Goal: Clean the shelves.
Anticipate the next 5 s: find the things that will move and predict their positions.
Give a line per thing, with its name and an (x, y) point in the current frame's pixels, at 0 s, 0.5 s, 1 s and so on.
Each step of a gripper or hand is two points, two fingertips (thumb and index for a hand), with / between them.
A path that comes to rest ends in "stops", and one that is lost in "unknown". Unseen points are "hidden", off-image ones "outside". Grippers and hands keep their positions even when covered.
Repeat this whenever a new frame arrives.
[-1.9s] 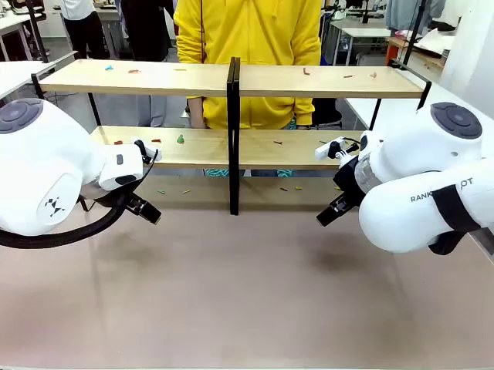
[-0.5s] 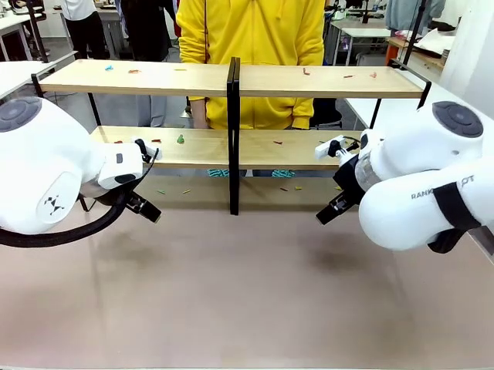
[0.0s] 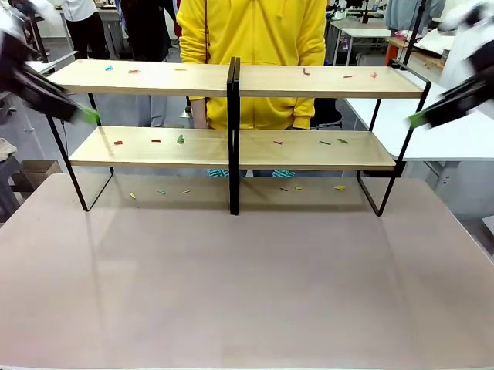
turquoise microfiber duster: (218, 158) (219, 158) (236, 159) (260, 66) (275, 11) hidden hidden (191, 1) (186, 2) stops
hand on the left: (208, 139)/(203, 146) (211, 139)/(205, 146) (225, 133)/(220, 142) (246, 55)/(251, 63) (259, 8)/(269, 16) outside outside (205, 0)/(218, 1) (203, 5)/(218, 2) stops
robot's left gripper: (98, 123)/(71, 99) outside outside outside outside outside outside outside outside outside outside/(55, 16)
robot's right gripper: (435, 107)/(403, 127) outside/(485, 83) outside/(461, 91) (492, 67)/(459, 94) (492, 66)/(459, 94) outside/(462, 87) outside/(469, 69) outside/(463, 70) stops

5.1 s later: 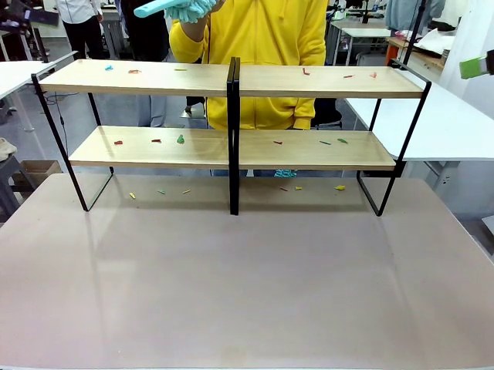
turquoise microfiber duster: (285, 156) (286, 156) (286, 156) (287, 156) (287, 156) (290, 156) (295, 161) (301, 166) (306, 171) (306, 173) hidden
hand on the left: (204, 8)/(219, 5) (205, 9)/(220, 5) (206, 10)/(222, 6) (208, 10)/(224, 6) (210, 8)/(226, 4) (214, 4)/(228, 2) (214, 51)/(222, 52) (214, 98)/(217, 101) (214, 145)/(212, 150) (219, 172)/(214, 179) (226, 145)/(222, 154)
robot's left gripper: outside/(55, 17) outside/(102, 35) outside/(160, 21) outside/(172, 17) outside/(174, 14) outside/(179, 4) outside outside outside outside outside

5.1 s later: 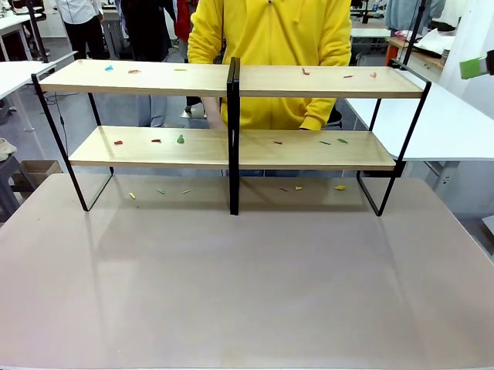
turquoise microfiber duster: hidden (253, 100) (218, 88) (182, 77) (146, 65) (111, 53) (71, 52) (82, 48) (173, 61) (220, 123) (212, 148)
light blue scrap: (109, 68) (109, 68) hidden hidden hidden hidden hidden hidden (98, 240) stops
salmon pink scrap: (134, 72) (134, 72) (120, 74) (106, 76) (93, 78) (79, 80) (78, 136) (88, 217) stops
thin yellow scrap: (181, 70) (181, 70) hidden hidden hidden hidden hidden hidden (102, 225) stops
hand on the left: (228, 139)/(223, 148) (215, 66)/(208, 76) (190, 55)/(181, 62) (165, 44)/(155, 48) (140, 33)/(129, 35) (115, 22)/(102, 21) (92, 20)/(78, 16) (94, 23)/(83, 23) (147, 52)/(140, 58) (193, 112)/(189, 119) (198, 140)/(194, 147)

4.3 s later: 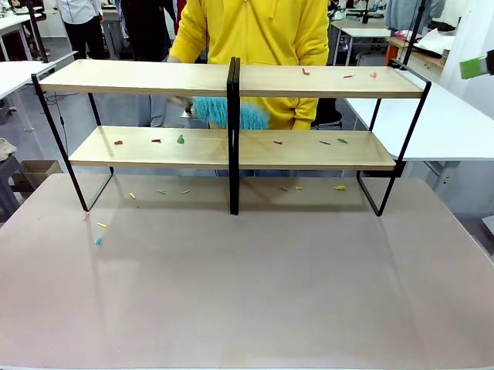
turquoise microfiber duster: hidden hidden (274, 2) (279, 17) (286, 43) (302, 56) (321, 63) (343, 68) (352, 68) (324, 77) (312, 53)
turquoise microfiber duster: (224, 113) (215, 138) (206, 163) (204, 149) (205, 107) (180, 104) (145, 110) (108, 116) (101, 113) (176, 111) (205, 155)
bent red scrap: (306, 72) (306, 72) (306, 72) (306, 72) (306, 72) hidden hidden hidden hidden (332, 291) (331, 290)
thin red scrap: (348, 76) (348, 76) (348, 76) (348, 76) (348, 76) (348, 76) (348, 76) hidden hidden (379, 266) (379, 266)
salmon pink scrap: (374, 75) (374, 75) (374, 75) (374, 75) (374, 75) (374, 75) (374, 75) (374, 75) (378, 107) (359, 243) (358, 272)
red scrap: (118, 143) (118, 143) (118, 143) (118, 143) (118, 143) (118, 143) (118, 143) hidden (86, 201) stops
red scrap: (156, 141) (156, 141) (156, 141) (156, 141) (156, 141) hidden hidden hidden (87, 199) stops
crumpled green scrap: (181, 140) (181, 140) (181, 140) (181, 140) (181, 140) (159, 140) (142, 141) hidden (74, 205) stops
hand on the left: (191, 100)/(187, 108) (196, 129)/(192, 136) (201, 157)/(198, 164) (199, 133)/(194, 139) (191, 72)/(184, 78) (178, 63)/(168, 67) (162, 67)/(150, 69) (146, 70)/(133, 71) (151, 86)/(140, 97) (172, 94)/(164, 102) (197, 132)/(191, 140)
robot's left gripper: outside outside outside (281, 18)/(275, 23) (303, 46)/(297, 50) (315, 67)/(308, 70) (339, 72)/(332, 75) (363, 73)/(356, 76) (351, 77)/(344, 80) (259, 68)/(254, 72) (262, 47)/(258, 52)

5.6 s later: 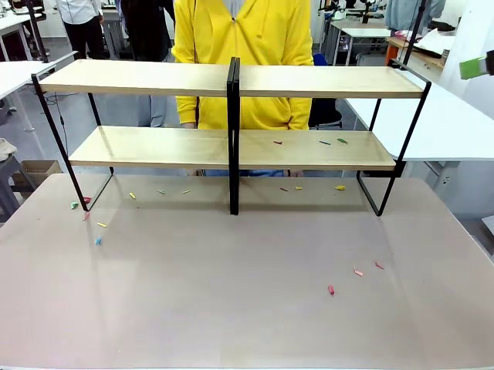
turquoise microfiber duster: hidden hidden hidden (66, 83) (71, 63) (50, 11) hidden hidden hidden hidden hidden
turquoise microfiber duster: hidden hidden hidden (218, 158) (202, 166) (143, 170) (124, 171) (158, 164) (191, 158) (218, 153) hidden
red scrap: (87, 199) (87, 199) (87, 199) (87, 199) (87, 199) (87, 199) hidden hidden hidden (72, 199) (72, 199)
yellow scrap: (132, 196) (132, 196) (132, 196) (132, 196) (130, 196) (123, 196) hidden hidden hidden (87, 200) (87, 200)
light green scrap: (161, 192) (161, 192) (161, 192) (161, 192) (161, 192) hidden hidden hidden hidden (102, 192) hidden
hand on the left: (198, 171)/(193, 177) (203, 153)/(197, 159) (208, 135)/(201, 141) (212, 116)/(205, 123) (201, 124)/(194, 129) (168, 127)/(158, 130) (160, 127)/(150, 129) (177, 125)/(168, 128) (194, 124)/(187, 127) (207, 125)/(201, 130) (205, 140)/(199, 145)
robot's left gripper: outside outside outside outside outside outside outside outside outside outside (5, 183)/(9, 187)

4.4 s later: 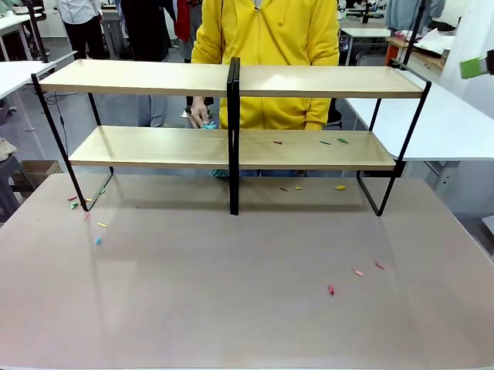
turquoise microfiber duster: hidden hidden (147, 164) (216, 154) (264, 150) (270, 143) (267, 135) (274, 139) (281, 143) (293, 145) (313, 144)
turquoise microfiber duster: (218, 153) hidden hidden hidden hidden (260, 158) (259, 166) (293, 167) (328, 168) (345, 167) (337, 163)
hand on the left: (208, 123)/(201, 126) (205, 137)/(200, 142) (203, 151)/(198, 158) (206, 140)/(200, 147) outside outside outside outside outside (321, 129)/(333, 131) outside
robot's left gripper: outside (7, 168)/(11, 172) outside/(3, 190) (158, 176)/(155, 179) (245, 176)/(239, 178) (256, 169)/(250, 171) (261, 161)/(255, 163) (258, 169)/(252, 170) (272, 173)/(267, 174) (303, 170)/(298, 171) (319, 164)/(314, 165)

